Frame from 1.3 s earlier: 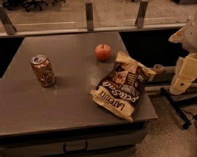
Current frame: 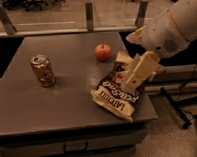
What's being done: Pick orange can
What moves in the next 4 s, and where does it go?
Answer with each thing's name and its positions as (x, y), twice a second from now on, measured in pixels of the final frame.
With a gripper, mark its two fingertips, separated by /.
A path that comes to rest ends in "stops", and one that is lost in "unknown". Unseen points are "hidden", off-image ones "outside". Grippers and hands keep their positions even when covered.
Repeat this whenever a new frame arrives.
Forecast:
orange soda can: (43, 71) (43, 71) (43, 71) (43, 71) (43, 71) (43, 71) (43, 71) (37, 73) (30, 74)
robot gripper: (125, 90)/(127, 39) (100, 89)/(109, 35) (85, 91)/(97, 37) (71, 93)/(87, 42) (52, 92)/(72, 47) (46, 90)/(63, 51) (41, 87)/(54, 55) (33, 85)/(41, 64) (25, 83)/(32, 67)

